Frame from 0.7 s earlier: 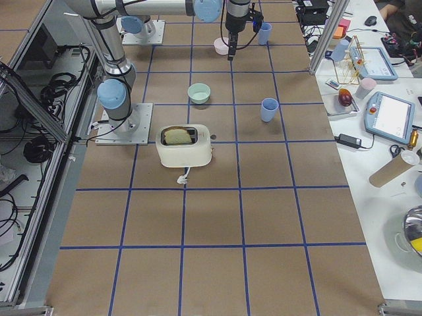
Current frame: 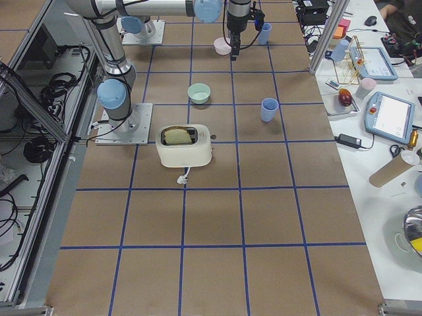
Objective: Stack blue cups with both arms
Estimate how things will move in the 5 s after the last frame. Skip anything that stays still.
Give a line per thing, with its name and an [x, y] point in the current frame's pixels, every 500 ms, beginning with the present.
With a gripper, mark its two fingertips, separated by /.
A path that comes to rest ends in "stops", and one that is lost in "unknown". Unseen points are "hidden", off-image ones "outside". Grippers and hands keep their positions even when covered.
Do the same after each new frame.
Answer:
blue cup: [269, 110] [269, 110] [269, 110] [269, 110] [269, 110] [269, 110] [269, 110] [269, 110] [269, 110] [267, 92] [264, 72]
blue cup: [264, 34] [264, 34] [264, 34] [264, 33] [264, 33] [261, 40] [250, 60] [250, 63] stops
right gripper: [233, 61]/[233, 57] [235, 62]/[235, 58] [240, 67]/[240, 63] [253, 83]/[253, 78] [267, 99]/[266, 94] [275, 112]/[274, 107] [275, 120]/[274, 115] [273, 121]/[272, 116] [272, 122]/[271, 117] [268, 101]/[268, 97] [265, 77]/[265, 74]
left gripper: outside outside [261, 31]/[263, 28] [263, 33]/[264, 30] [264, 35]/[264, 32] [261, 42]/[261, 39] [251, 59]/[251, 56] [243, 45]/[244, 42] [236, 28]/[236, 25] outside outside

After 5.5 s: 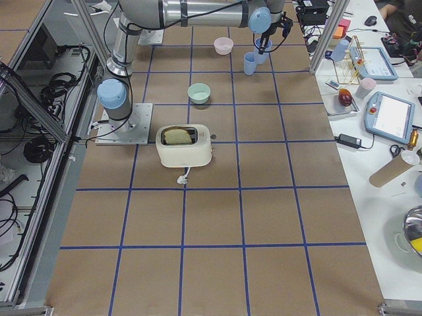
blue cup: [262, 51] [258, 49] [255, 48] [255, 49] [255, 50] [253, 55] stops
right gripper: [261, 53]/[262, 51] [257, 50]/[258, 48] [253, 48]/[255, 46] [254, 50]/[255, 48] [254, 51]/[255, 49] [253, 54]/[254, 52] [253, 58]/[253, 55] [252, 61]/[252, 57] [247, 63]/[248, 59] [239, 65]/[240, 61] [235, 66]/[235, 62]

